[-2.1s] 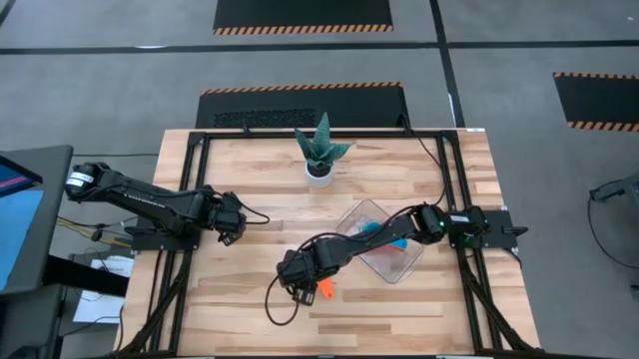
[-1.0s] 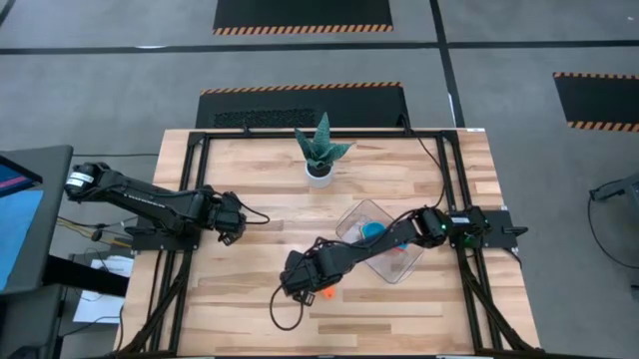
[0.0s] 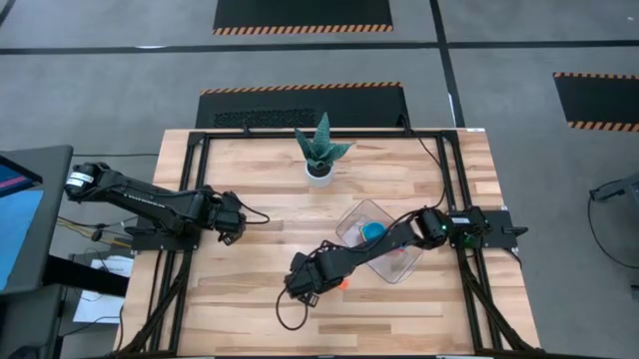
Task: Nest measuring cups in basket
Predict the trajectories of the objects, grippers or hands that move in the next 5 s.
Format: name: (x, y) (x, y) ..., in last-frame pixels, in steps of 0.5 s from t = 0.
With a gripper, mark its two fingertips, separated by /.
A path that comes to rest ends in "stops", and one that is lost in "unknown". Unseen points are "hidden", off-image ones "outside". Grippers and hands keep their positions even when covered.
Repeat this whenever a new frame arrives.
orange measuring cup: (330, 272) (330, 272) (330, 274) (351, 239) (387, 234) (390, 234) (385, 236) hidden hidden hidden (383, 236)
robot's right gripper: (311, 278)/(317, 265) (317, 278)/(321, 269) (319, 273)/(319, 273) (339, 247)/(339, 246) (376, 238)/(376, 237) (378, 237)/(378, 236) (375, 237)/(375, 236) (379, 243)/(378, 239) (379, 244)/(378, 238) (382, 241)/(379, 229) (390, 252)/(390, 240)

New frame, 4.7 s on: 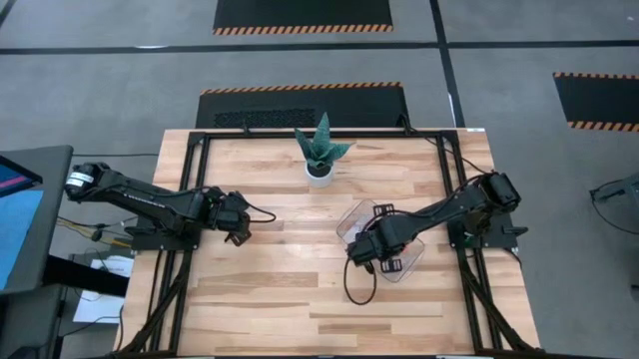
dark blue measuring cup: hidden hidden (245, 216) (263, 223) (267, 226) (276, 244) (291, 277) (291, 277) (291, 277) (309, 269) (313, 278)
robot's left gripper: (237, 213)/(241, 219) (222, 216)/(228, 219) (223, 206)/(230, 209) (264, 217)/(270, 221) (266, 202)/(270, 207) (262, 209)/(267, 214) (276, 240)/(281, 245) (265, 268)/(268, 275) (273, 278)/(276, 285) (291, 279)/(294, 287) (295, 254)/(298, 261)
robot's right gripper: (387, 242)/(386, 230) (389, 256)/(392, 244) (397, 258)/(401, 249) (397, 259)/(402, 250) (402, 266)/(406, 257) (404, 269)/(408, 261) stops

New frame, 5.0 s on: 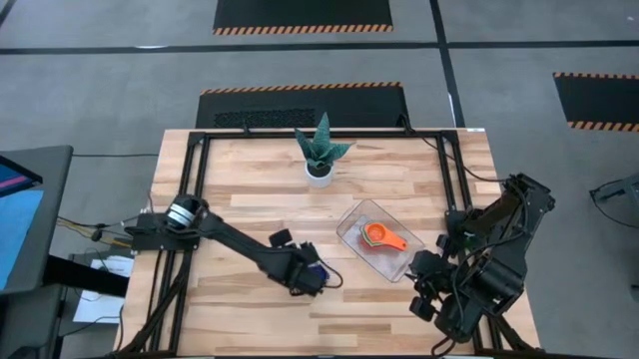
dark blue measuring cup: (313, 278) hidden (319, 289) (324, 289) (332, 288) stops
robot's left gripper: (295, 254)/(298, 261) (298, 261)/(301, 269) (305, 276)/(307, 283) (314, 283)/(316, 290) (323, 286)/(327, 293) (329, 267)/(332, 275) (335, 274)/(335, 275) (332, 279)/(332, 279) stops

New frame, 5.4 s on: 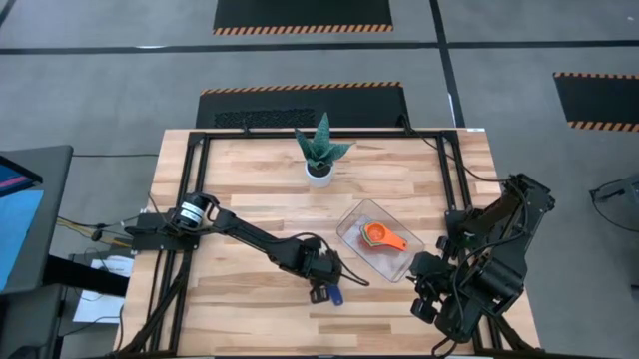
robot's left gripper: (325, 275)/(325, 275) (322, 278)/(322, 278) (321, 279)/(321, 279) (314, 273)/(314, 273) (276, 259)/(276, 259) (227, 246)/(227, 246) (227, 252)/(227, 252) (231, 257)/(231, 257) stops
robot's right gripper: (406, 276)/(410, 267) (406, 276)/(410, 267) (407, 276)/(410, 267) (401, 275)/(404, 265) (339, 277)/(341, 267) (293, 310)/(294, 300) (279, 276)/(281, 268) (302, 279)/(306, 272) (254, 286)/(255, 277) (291, 293)/(293, 285) (306, 286)/(312, 280)

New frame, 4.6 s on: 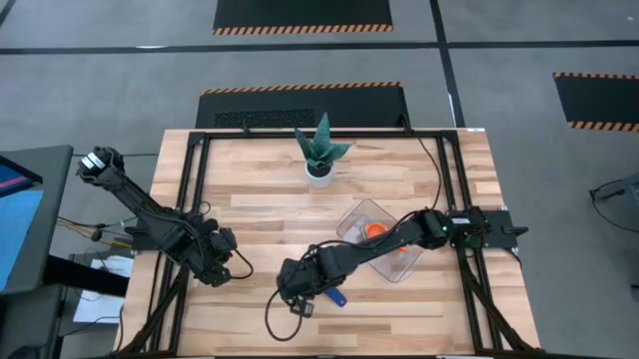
robot's left gripper: (232, 256)/(232, 256) (233, 254)/(233, 254) (235, 252)/(235, 252) (235, 252)/(235, 252) (237, 249)/(237, 249) (238, 247)/(238, 247) stops
robot's right gripper: (299, 289)/(302, 281) (306, 288)/(313, 283) (307, 286)/(314, 282) (309, 288)/(314, 281) (317, 295)/(320, 287) (314, 290)/(316, 282) (314, 290)/(316, 282) (314, 291)/(316, 283) (313, 292)/(316, 284) (315, 290)/(318, 282) (317, 285)/(320, 278)

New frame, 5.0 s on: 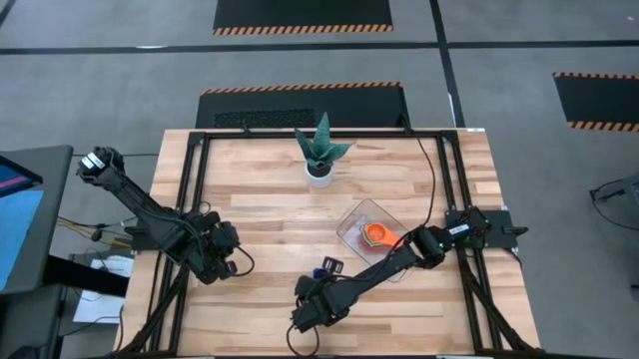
dark blue measuring cup: (329, 283) (329, 283) (329, 282) (329, 280) (334, 278) (348, 266) (368, 242) (394, 227) (389, 230) (379, 236) (378, 238)
robot's right gripper: (317, 285)/(320, 278) (317, 286)/(320, 278) (317, 286)/(319, 279) (317, 280)/(318, 279) (312, 279)/(312, 279) (338, 266)/(338, 266) (348, 238)/(348, 237) (385, 217)/(385, 217) (382, 227)/(382, 227) (375, 236)/(375, 236) (376, 240)/(376, 237)

